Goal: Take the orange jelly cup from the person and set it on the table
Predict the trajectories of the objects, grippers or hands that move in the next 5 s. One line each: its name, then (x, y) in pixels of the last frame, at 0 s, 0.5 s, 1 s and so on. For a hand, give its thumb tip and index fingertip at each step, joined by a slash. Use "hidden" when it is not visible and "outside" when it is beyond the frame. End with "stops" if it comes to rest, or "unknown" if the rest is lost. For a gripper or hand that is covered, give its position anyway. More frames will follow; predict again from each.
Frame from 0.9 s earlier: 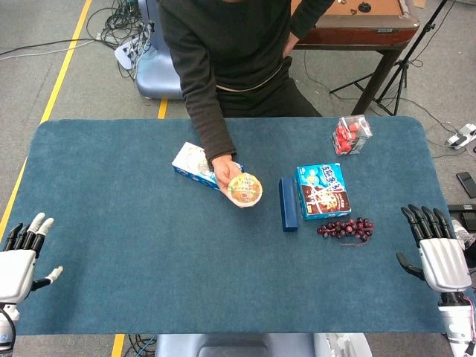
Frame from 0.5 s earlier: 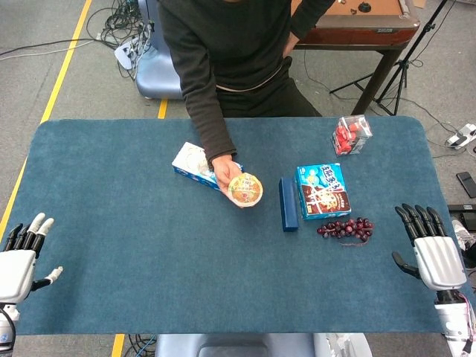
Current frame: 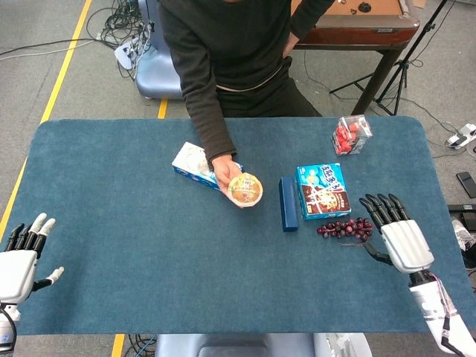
orange jelly cup: (245, 190) (245, 190) (245, 190) (245, 190) (244, 191) (246, 191) (254, 202) (265, 218) (266, 229) (258, 226) (255, 224)
right robot hand: (365, 244)/(361, 199) (318, 231)/(302, 188) (280, 219)/(260, 178) (256, 211)/(235, 173) (249, 208)/(229, 170) (250, 210)/(230, 175) (258, 219)/(237, 188) (269, 234)/(248, 206) (270, 244)/(250, 217) (266, 243)/(242, 213) (284, 234)/(262, 198)
human hand on the left: (230, 187)/(238, 205) (230, 187)/(238, 205) (230, 187)/(238, 205) (230, 187)/(238, 205) (228, 186)/(237, 204) (228, 186)/(237, 201) (231, 186)/(239, 197) (232, 186)/(239, 196) (231, 187)/(238, 196) (231, 186)/(236, 195) (230, 186)/(234, 192)

